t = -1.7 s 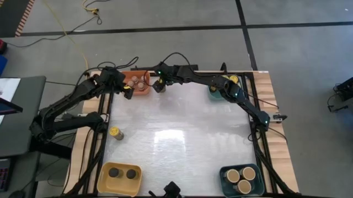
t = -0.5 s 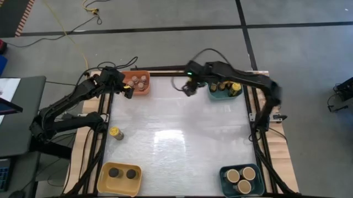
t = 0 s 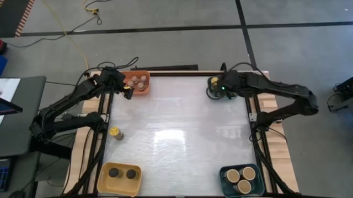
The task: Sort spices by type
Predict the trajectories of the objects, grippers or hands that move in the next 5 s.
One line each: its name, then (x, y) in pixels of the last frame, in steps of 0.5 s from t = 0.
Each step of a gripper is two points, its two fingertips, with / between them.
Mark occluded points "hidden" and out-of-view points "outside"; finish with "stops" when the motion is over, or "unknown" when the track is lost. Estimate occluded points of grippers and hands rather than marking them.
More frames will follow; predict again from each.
robot's left gripper: (127, 84)/(134, 88) (127, 84)/(134, 88) (127, 84)/(134, 88) (127, 84)/(134, 88) (127, 84)/(134, 88) (127, 84)/(134, 88) (125, 87)/(132, 92) (127, 106)/(134, 110) (116, 121)/(125, 125) (113, 127)/(119, 135) (111, 131)/(115, 139)
robot's right gripper: (221, 87)/(230, 86) (224, 88)/(233, 87) (223, 88)/(232, 87) (223, 89)/(232, 89) (222, 89)/(232, 89) (219, 89)/(232, 88) (210, 90)/(223, 88) (210, 97)/(222, 95) (207, 106)/(219, 101) (206, 108)/(218, 103) (206, 108)/(217, 103)

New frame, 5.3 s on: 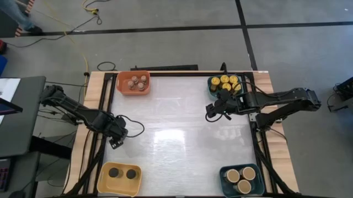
spice jar with yellow lid: hidden hidden hidden hidden hidden hidden hidden (145, 124) (174, 113) (182, 114) (181, 114)
robot's left gripper: (111, 131)/(116, 139) (115, 132)/(118, 137) (115, 132)/(119, 137) (115, 129)/(120, 137) (116, 130)/(123, 139) (119, 125)/(127, 134) (121, 128)/(126, 134) (139, 120)/(143, 125) (171, 106)/(175, 113) (176, 108)/(180, 115) (177, 107)/(181, 116)

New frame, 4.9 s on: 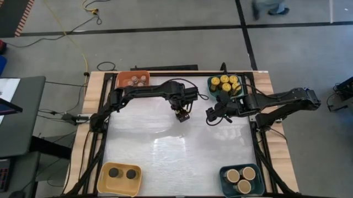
spice jar with yellow lid: (181, 114) (180, 113) (180, 113) (180, 113) (180, 113) (189, 106) (201, 96) (211, 88) (217, 87) (218, 89) (218, 90)
robot's left gripper: (177, 108)/(181, 116) (170, 99)/(174, 110) (152, 103)/(157, 113) (136, 97)/(142, 106) (133, 95)/(138, 104) stops
robot's right gripper: (206, 111)/(217, 106) (202, 110)/(213, 106) (178, 108)/(188, 101) (172, 108)/(184, 101) (174, 113)/(186, 106) (177, 113)/(185, 109) (184, 102)/(192, 98) (215, 89)/(224, 86) (216, 88)/(225, 86) (214, 91)/(223, 89) (213, 90)/(222, 89)

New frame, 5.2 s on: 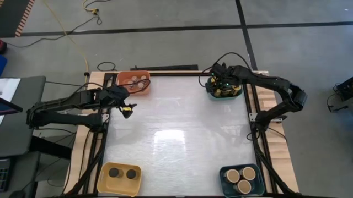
robot's left gripper: (131, 94)/(137, 104) (137, 94)/(142, 104) (141, 105)/(143, 117) (137, 109)/(137, 122) stops
robot's right gripper: (212, 90)/(221, 88) (212, 88)/(222, 88) (209, 91)/(218, 89) (207, 100)/(214, 94) (208, 116)/(211, 107) (214, 122)/(214, 113) (216, 116)/(217, 107) (216, 119)/(217, 110) stops

